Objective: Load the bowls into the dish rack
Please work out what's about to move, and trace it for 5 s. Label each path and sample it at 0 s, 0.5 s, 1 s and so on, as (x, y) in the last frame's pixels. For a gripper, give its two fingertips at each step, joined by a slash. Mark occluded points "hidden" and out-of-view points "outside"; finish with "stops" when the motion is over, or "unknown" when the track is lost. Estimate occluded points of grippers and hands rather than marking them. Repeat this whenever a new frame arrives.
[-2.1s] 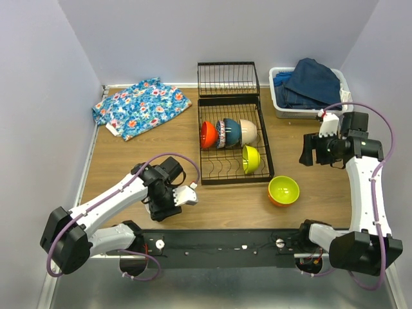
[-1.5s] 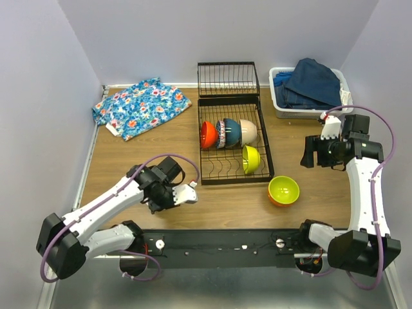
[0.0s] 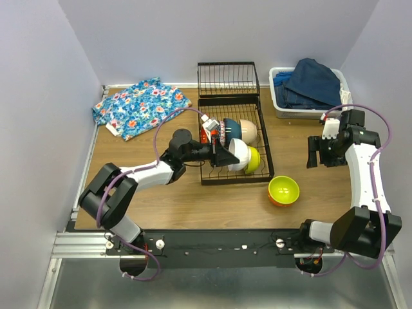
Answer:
lime green bowl: (284, 190) (284, 190) (284, 190) (284, 190) (284, 190) (284, 190) (284, 190) (284, 190) (281, 188) (273, 178) (253, 186)
robot's left gripper: (239, 159)/(239, 159) (233, 159)/(233, 159) (239, 159)/(239, 159) (237, 158)/(237, 158) (230, 158)/(233, 161) (217, 158)/(222, 163) (196, 155)/(202, 162) (179, 141)/(187, 147) (171, 136)/(179, 143) (162, 135)/(171, 142) (152, 154)/(160, 165)
robot's right gripper: (308, 166)/(326, 165) (308, 166)/(326, 165) (309, 167)/(327, 167) (308, 169)/(326, 168) (308, 167)/(325, 166) (298, 178)/(310, 174) (294, 182)/(304, 177) (293, 180)/(298, 177) (293, 182)/(293, 182) (292, 163)/(292, 163) (253, 173)/(253, 173)

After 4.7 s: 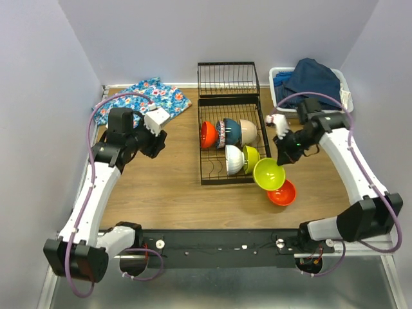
lime green bowl: (269, 174) (242, 194) (230, 202) (230, 202) (230, 202) hidden (223, 187) (211, 157) (215, 158) stops
robot's left gripper: (156, 137)/(165, 146) (151, 164)/(160, 177) (155, 177)/(160, 195) (199, 190)/(193, 208) (225, 205)/(222, 218) (227, 215)/(226, 219) (221, 204)/(221, 204) (214, 159)/(214, 159) (217, 155)/(217, 155) (214, 154)/(214, 154) (214, 152)/(214, 152)
robot's right gripper: (277, 163)/(277, 163) (237, 184)/(237, 184) (226, 190)/(226, 184) (247, 151)/(253, 140) (301, 154)/(315, 150) (306, 164)/(321, 162) (303, 164)/(317, 162) (303, 154)/(316, 153) (306, 155)/(319, 154) (307, 155)/(320, 153) (307, 160)/(320, 158)

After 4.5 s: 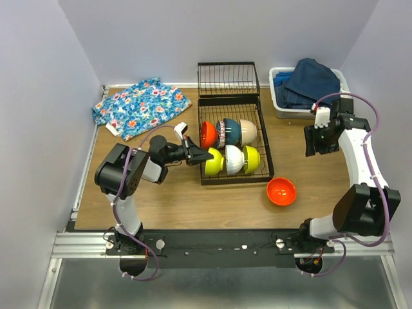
orange bowl: (281, 192) (281, 192) (281, 192) (281, 192) (281, 192) (281, 192) (281, 192) (281, 192) (283, 191) (241, 151) (200, 111)
robot's left gripper: (213, 155)/(213, 155) (215, 152)/(215, 152) (217, 152)/(217, 152) (215, 155)/(215, 154) (206, 154)/(211, 147) (180, 141)/(194, 152) (249, 185)/(249, 185) (273, 206)/(268, 217) (278, 207)/(277, 211) (272, 209)/(272, 209) (206, 118)/(206, 118)
robot's right gripper: (307, 155)/(320, 153) (306, 160)/(320, 158) (306, 161)/(320, 159) (307, 162)/(320, 160) (306, 163)/(319, 161) (306, 160)/(319, 157) (329, 156)/(329, 156) (324, 152)/(349, 156) (324, 152)/(348, 156) (324, 147)/(348, 152) (314, 143)/(336, 148)

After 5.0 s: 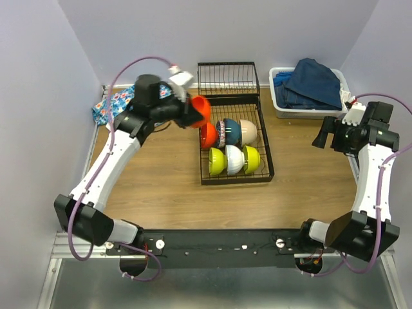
orange bowl: (200, 111) (200, 140) (200, 153) (199, 154) (200, 151) (200, 151) (202, 153) (203, 151) (205, 156) stops
robot's left gripper: (205, 118)/(205, 118) (196, 132)/(196, 132) (194, 143)/(194, 143) (192, 144)/(192, 144) (194, 141)/(194, 141) (194, 143)/(194, 143) (196, 143)/(196, 143) (197, 141)/(197, 141) (201, 147)/(201, 147) (200, 149)/(200, 149) (199, 150)/(200, 149)
robot's right gripper: (314, 143)/(336, 148) (316, 148)/(338, 152) (319, 147)/(341, 150) (317, 155)/(338, 158) (314, 162)/(335, 165) (313, 166)/(335, 169) (312, 168)/(334, 171) (312, 169)/(333, 172) (311, 172)/(332, 175) stops

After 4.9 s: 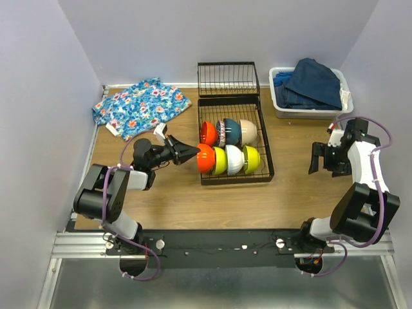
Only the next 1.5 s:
robot's left gripper: (200, 149)/(200, 149) (197, 159)/(199, 155) (170, 123)/(179, 123) (128, 126)/(148, 126)
robot's right gripper: (310, 172)/(331, 175) (310, 173)/(331, 176) (313, 156)/(334, 161) (320, 136)/(341, 144)

